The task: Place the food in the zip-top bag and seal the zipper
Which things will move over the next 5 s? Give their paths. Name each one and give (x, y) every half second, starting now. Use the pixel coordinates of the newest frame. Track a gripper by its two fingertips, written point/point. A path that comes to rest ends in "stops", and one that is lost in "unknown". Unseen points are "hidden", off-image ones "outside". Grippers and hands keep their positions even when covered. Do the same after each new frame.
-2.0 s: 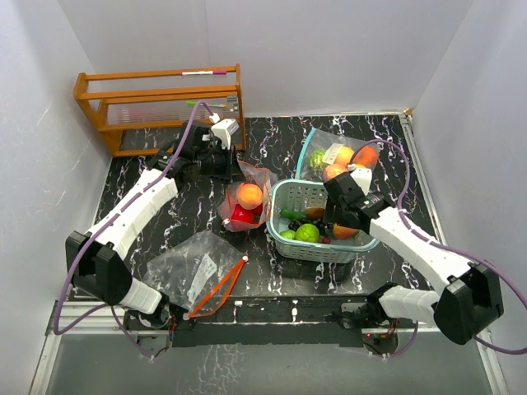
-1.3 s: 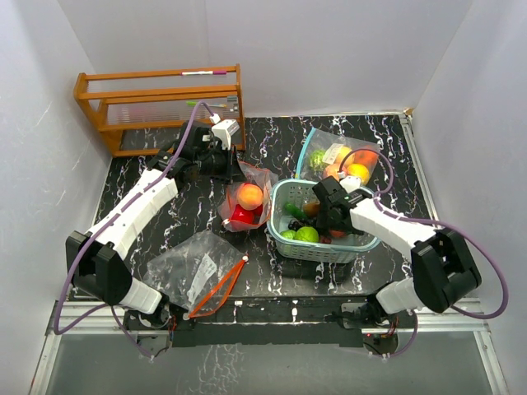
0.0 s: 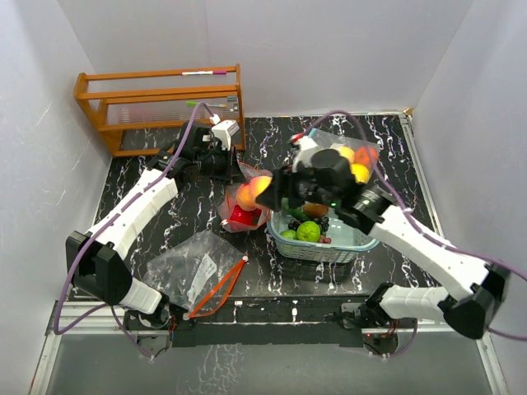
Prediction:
orange-yellow peach: (262, 191) (254, 192) (253, 186) (251, 188) (246, 191) (247, 185) (243, 190) (241, 196) (239, 201) (239, 198) (240, 195)
fruit-filled zip bag with orange zipper: (246, 197) (244, 192) (243, 187) (243, 187) (243, 187) (241, 184) (245, 191) stops
robot's left gripper: (246, 180)/(246, 180) (246, 172)/(246, 172) (245, 167)/(245, 167) (241, 171)/(242, 171) (241, 164)/(241, 164) (240, 160)/(241, 160) (237, 179)/(237, 179) (226, 180)/(226, 180) (241, 186)/(241, 186) (238, 184)/(245, 185) (217, 174)/(242, 180)
robot's right gripper: (259, 197)/(276, 191) (241, 196)/(260, 189) (249, 178)/(271, 175) (241, 173)/(272, 165) (252, 186)/(277, 182) (264, 194)/(269, 193) (249, 174)/(251, 174) (245, 190)/(246, 189) (242, 191)/(244, 190) (245, 192)/(247, 192) (250, 187)/(252, 187)

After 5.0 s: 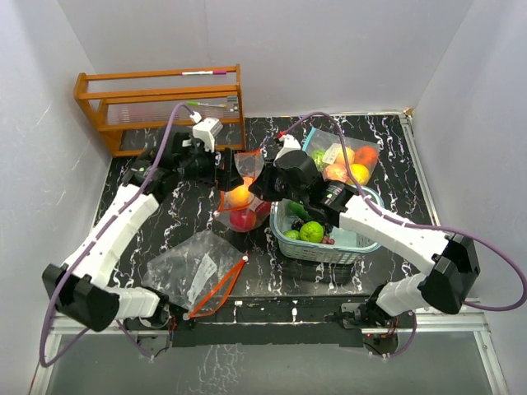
orange-yellow peach: (240, 195) (241, 191) (243, 187) (243, 186) (243, 185) (243, 185) (242, 186) (241, 188) (238, 193) (240, 198) (249, 202)
fruit-filled zip bag with orange zipper: (243, 193) (244, 191) (245, 189) (246, 189) (246, 189) (246, 189) (246, 190) (243, 193) (236, 200) (232, 208) (232, 216)
empty zip bag with orange zipper: (196, 273) (196, 273) (196, 273) (196, 273) (196, 273) (196, 273) (196, 273) (195, 273) (192, 272) (188, 271) (183, 270)
robot's left gripper: (218, 174)/(242, 181) (194, 199)/(218, 207) (204, 204)/(216, 207) (214, 198)/(219, 200) (219, 202)/(224, 204) (219, 195)/(223, 196) (221, 195)/(225, 196) (225, 193)/(227, 194) (228, 193)/(228, 193) (221, 198)/(221, 198) (226, 196)/(226, 196)
robot's right gripper: (250, 187)/(252, 187) (256, 180)/(258, 181) (254, 180)/(256, 181) (255, 179)/(257, 179) (256, 178)/(258, 178) (257, 177)/(259, 177) (257, 177)/(258, 178) (257, 178)/(258, 178) (257, 180)/(259, 180) (256, 184)/(274, 184) (253, 186)/(264, 171)

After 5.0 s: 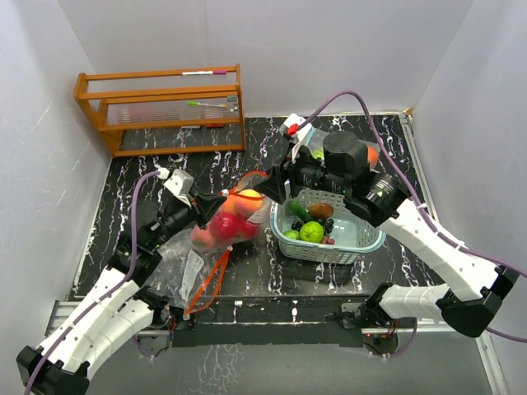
orange-yellow peach: (249, 202) (247, 207) (245, 212) (245, 212) (245, 212) (243, 213) (241, 214) (239, 215) stops
fruit-filled zip bag with orange zipper: (232, 216) (230, 220) (227, 224) stops
empty zip bag with orange zipper: (184, 270) (182, 270) (180, 270) (179, 270) (178, 270) (176, 270) (174, 269) (173, 269) (171, 268) stops
robot's left gripper: (226, 196)/(226, 196) (221, 197)/(222, 197) (218, 204)/(218, 204) (215, 205)/(215, 205) (215, 205)/(216, 205) (215, 205)/(215, 206) (214, 206)/(215, 206) (211, 204)/(211, 204) (210, 203)/(211, 203) (213, 194)/(217, 199) (223, 202)/(223, 202)
robot's right gripper: (254, 186)/(265, 171) (241, 190)/(245, 173) (237, 198)/(241, 173) (229, 210)/(228, 188) (221, 210)/(218, 190) (213, 211)/(212, 201) (213, 203)/(213, 199) (212, 201)/(212, 197) (214, 203)/(213, 199) (216, 204)/(216, 200) (219, 205)/(219, 201)

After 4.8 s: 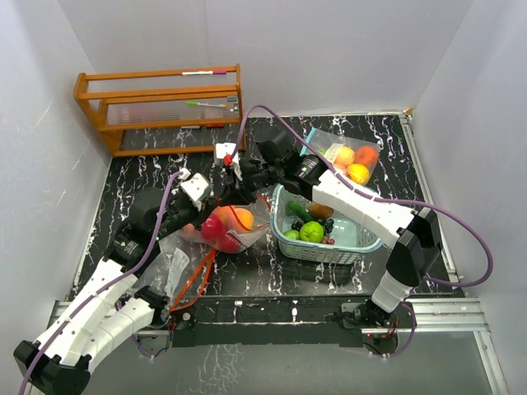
orange-yellow peach: (240, 220) (237, 215) (232, 211) (227, 205) (226, 201) (230, 203) (234, 204) (236, 206) (239, 207) (243, 210) (243, 211)
fruit-filled zip bag with orange zipper: (225, 224) (220, 223) (216, 220) (214, 215) (214, 213) (217, 213) (219, 214) (219, 215) (223, 215) (226, 218) (227, 220)
robot's left gripper: (221, 200)/(222, 201) (213, 196)/(213, 197) (205, 193)/(205, 193) (198, 184)/(199, 184) (199, 182)/(199, 182) (205, 185)/(205, 186) (206, 187)/(206, 187) (207, 188)/(207, 188) (208, 190)/(210, 192) (213, 192)/(224, 205) (209, 189)/(219, 200)
robot's right gripper: (218, 204)/(218, 200) (217, 201)/(217, 198) (218, 200)/(218, 196) (221, 200)/(222, 195) (222, 205)/(226, 181) (219, 206)/(222, 180) (217, 200)/(219, 181) (216, 194)/(216, 189) (218, 194)/(218, 191) (221, 196)/(221, 193) (223, 199)/(223, 196)

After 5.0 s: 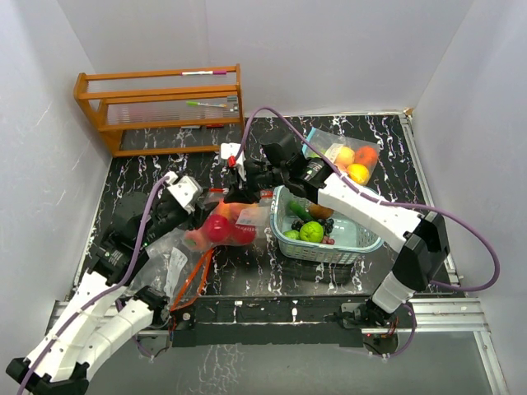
orange-yellow peach: (243, 211) (244, 211) (242, 210) (240, 207) (236, 210) (235, 212) (235, 212) (233, 211) (229, 206) (225, 202) (223, 202)
fruit-filled zip bag with orange zipper: (227, 220) (228, 220) (227, 219) (225, 217) (219, 224) (218, 226) (217, 226) (216, 225) (210, 222) (207, 220) (205, 218)
robot's left gripper: (209, 190)/(219, 200) (218, 189)/(226, 198) (222, 187)/(225, 191) (223, 189)/(224, 190) (218, 197)/(218, 197) (217, 199)/(217, 200) (217, 199)/(217, 200) (216, 199)/(217, 200) (211, 192)/(211, 193) (206, 187)/(206, 187) (199, 183)/(199, 184)
robot's right gripper: (223, 200)/(223, 196) (225, 200)/(225, 197) (227, 201)/(227, 197) (228, 199)/(228, 191) (230, 197)/(230, 172) (223, 204)/(220, 184) (218, 203)/(216, 191) (217, 201)/(216, 197) (221, 193)/(220, 189) (228, 190)/(228, 186) (238, 192)/(238, 188)

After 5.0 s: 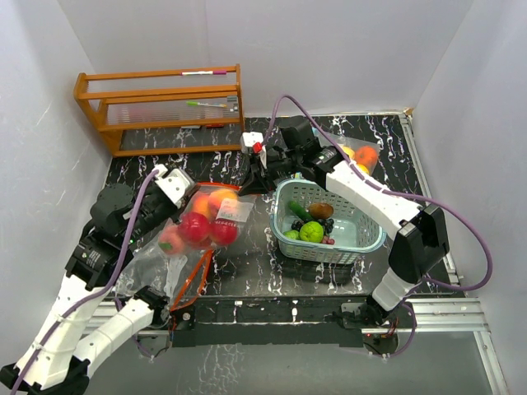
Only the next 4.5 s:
orange-yellow peach: (223, 202) (218, 196) (217, 194) (215, 182) (222, 187) (237, 193) (254, 182) (272, 163) (282, 164) (282, 188)
fruit-filled zip bag with orange zipper: (205, 218) (200, 212) (198, 209) (202, 201) (208, 206) (221, 211) (239, 192) (257, 164) (267, 158) (267, 179)
robot's left gripper: (198, 183)/(199, 183) (189, 176)/(190, 176) (187, 174)/(187, 175) (186, 171)/(186, 171) (205, 177)/(205, 177) (217, 180)/(217, 180) (227, 175)/(228, 175) (213, 168)/(223, 179) (196, 164)/(221, 188) (191, 166)/(219, 186)
robot's right gripper: (238, 192)/(238, 188) (246, 193)/(246, 189) (251, 191)/(251, 188) (250, 193)/(252, 172) (249, 171)/(257, 143) (242, 177)/(246, 145) (230, 185)/(230, 171) (227, 158)/(228, 157) (266, 134)/(279, 127) (262, 137)/(285, 123)

